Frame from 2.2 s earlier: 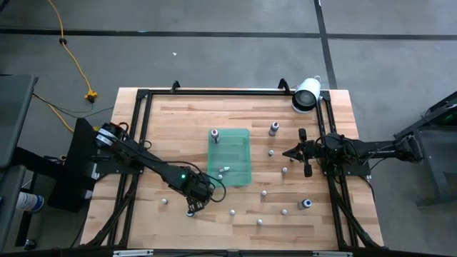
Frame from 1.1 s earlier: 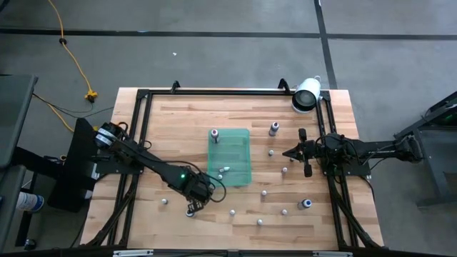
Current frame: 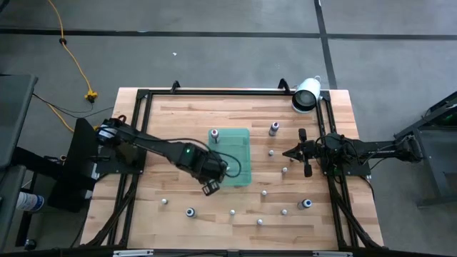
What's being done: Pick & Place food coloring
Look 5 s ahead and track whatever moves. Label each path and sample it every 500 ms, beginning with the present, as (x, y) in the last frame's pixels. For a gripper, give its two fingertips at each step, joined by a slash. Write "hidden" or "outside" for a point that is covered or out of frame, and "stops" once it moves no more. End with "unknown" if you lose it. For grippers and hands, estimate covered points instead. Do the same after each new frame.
robot's left gripper: (207, 173)/(208, 174) (221, 171)/(221, 173) (228, 171)/(229, 173) (228, 172)/(229, 173) (231, 173)/(232, 174) (230, 172)/(233, 175) (230, 172)/(233, 175) (235, 164)/(237, 167) (216, 154)/(222, 162) (191, 157)/(199, 164) (164, 175)/(173, 179)

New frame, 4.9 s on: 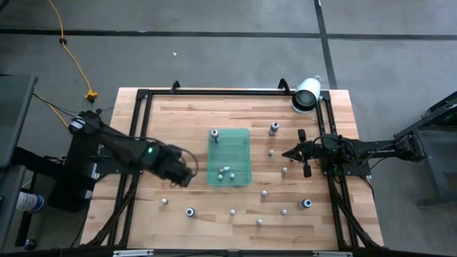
robot's left gripper: (169, 170)/(178, 175) (161, 189)/(170, 193) (159, 195)/(168, 198) (159, 199)/(168, 203) (161, 200)/(166, 203) (162, 201)/(167, 204) (163, 202)/(166, 203) (167, 199)/(168, 200) (185, 177)/(186, 177) (206, 164)/(207, 165) (220, 170)/(221, 171)

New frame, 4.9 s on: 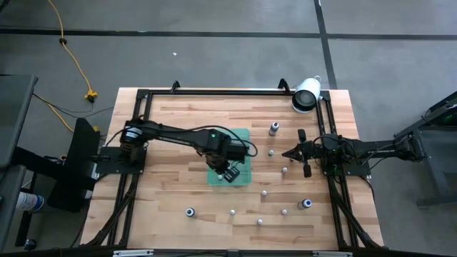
robot's left gripper: (219, 168)/(220, 169) (222, 174)/(223, 175) (224, 174)/(225, 175) (224, 175)/(225, 176) (222, 173)/(225, 178) (223, 166)/(227, 172) (215, 162)/(220, 168) (188, 177)/(193, 182) (181, 191)/(185, 196) (182, 205)/(185, 212) (187, 206)/(190, 214)

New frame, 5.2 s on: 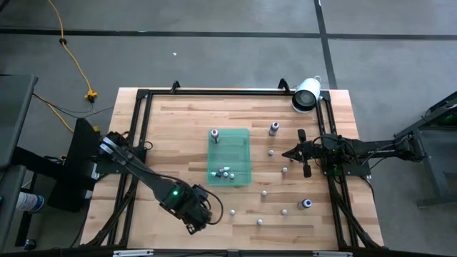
robot's left gripper: (187, 206)/(191, 213) (190, 204)/(194, 211) (190, 206)/(193, 213) (190, 204)/(194, 211) (188, 200)/(196, 213) (186, 205)/(193, 218) (187, 209)/(193, 219) (188, 211)/(191, 217) (195, 200)/(197, 207) (207, 177)/(209, 183) (213, 153)/(216, 158)

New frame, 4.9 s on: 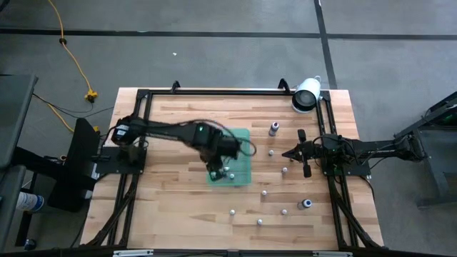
robot's left gripper: (212, 157)/(215, 163) (219, 148)/(222, 153) (224, 136)/(228, 140) (224, 135)/(229, 139) (225, 134)/(229, 138) (224, 134)/(230, 140) (229, 126)/(236, 134) (235, 117)/(241, 126) (223, 129)/(228, 140) (219, 159)/(220, 172) (214, 187)/(212, 200)

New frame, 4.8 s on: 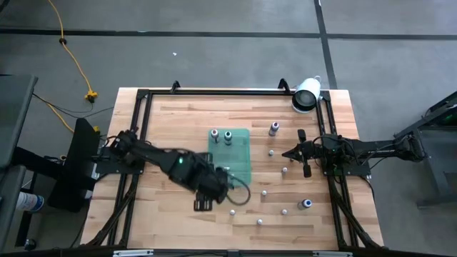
robot's left gripper: (212, 175)/(211, 188) (220, 199)/(218, 212) (232, 203)/(228, 214) (234, 203)/(231, 214) (236, 205)/(232, 216) (236, 206)/(232, 217) (237, 207)/(234, 218) (235, 211)/(235, 213) (236, 211)/(235, 213) (240, 197)/(241, 199) (242, 179)/(243, 180)

